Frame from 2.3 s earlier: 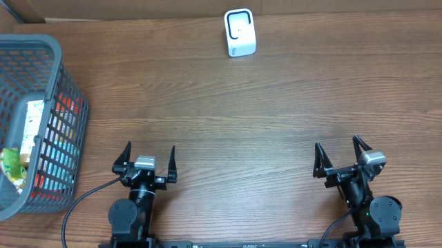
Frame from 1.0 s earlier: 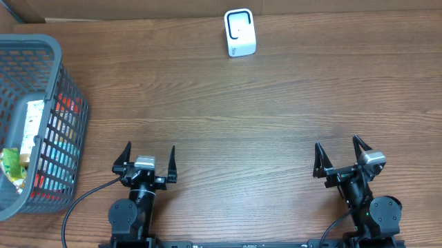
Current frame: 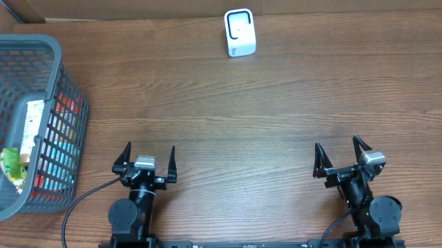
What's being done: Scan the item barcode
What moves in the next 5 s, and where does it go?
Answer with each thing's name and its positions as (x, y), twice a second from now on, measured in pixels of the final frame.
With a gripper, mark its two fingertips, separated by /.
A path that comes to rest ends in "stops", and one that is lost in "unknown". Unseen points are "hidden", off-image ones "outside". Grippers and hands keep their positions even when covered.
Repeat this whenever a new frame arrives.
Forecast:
left gripper: (130, 142)/(173, 145) (130, 142)/(173, 145) (130, 142)/(173, 145) (130, 142)/(173, 145) (130, 142)/(173, 145) (131, 141)/(174, 145) (122, 126)/(170, 131) (118, 111)/(170, 116) (113, 90)/(169, 95) (100, 59)/(156, 64) (0, 86)/(15, 88)
right gripper: (317, 143)/(355, 135) (317, 143)/(355, 135) (317, 143)/(355, 135) (317, 143)/(355, 135) (317, 143)/(355, 135) (313, 146)/(349, 138) (317, 148)/(355, 138) (320, 141)/(360, 131) (315, 123)/(355, 114) (305, 103)/(345, 99) (301, 104)/(340, 100)

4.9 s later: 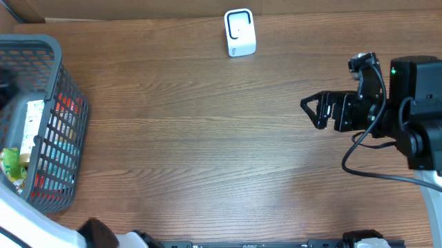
teal packet: (55, 164) (55, 164) (55, 164) (57, 165) (45, 154) (23, 134) (15, 111) (103, 83) (207, 107) (219, 115) (231, 123)
left gripper: (0, 86)/(15, 88) outside (8, 127)/(36, 128) (23, 146)/(46, 149) outside outside outside (86, 78)/(101, 64) (192, 99)/(211, 88) outside outside

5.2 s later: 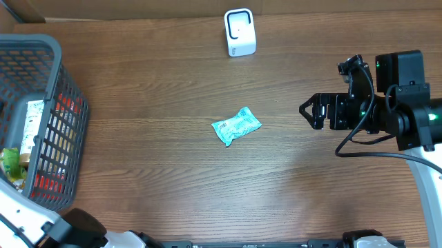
orange spaghetti pack: (57, 145) (57, 145) (57, 145) (55, 146) (41, 121) (20, 92) (40, 124) (59, 153) (59, 153) (57, 153) (51, 153)
left gripper: outside (10, 114)/(33, 117) (34, 114)/(50, 114) (41, 118)/(59, 120) (23, 106)/(39, 103) outside outside outside outside (23, 126)/(44, 130) (29, 127)/(49, 130)

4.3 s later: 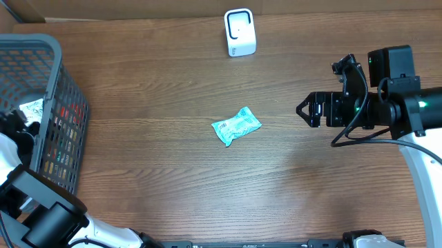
orange spaghetti pack: (59, 153) (54, 153) (48, 153) (14, 111) (74, 77) (139, 93) (199, 121) (203, 123) stops
left gripper: (21, 125)/(41, 130) (26, 127)/(47, 130) (32, 128)/(53, 131) outside (77, 52)/(95, 48) (119, 67)/(140, 64) (171, 86)/(196, 83) outside outside (19, 113)/(42, 117) (19, 114)/(42, 117)

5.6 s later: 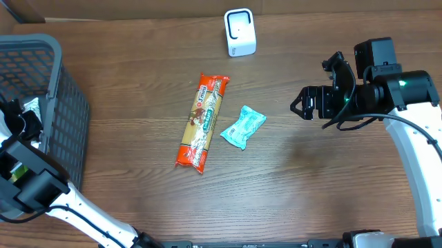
orange spaghetti pack: (203, 123) (203, 123) (203, 123) (203, 123) (203, 123) (211, 123) (222, 123) stops
white tube with gold cap: (30, 132) (9, 88) (48, 54) (136, 71) (177, 107) (188, 121) (200, 125) stops
left gripper: (23, 127)/(41, 128) outside (73, 56)/(92, 54) (128, 78)/(144, 77) (169, 108)/(183, 108) (180, 122)/(194, 122) (189, 126)/(205, 126) (118, 95)/(146, 93) (56, 98)/(86, 97) (18, 132)/(42, 134) (10, 160)/(32, 161)

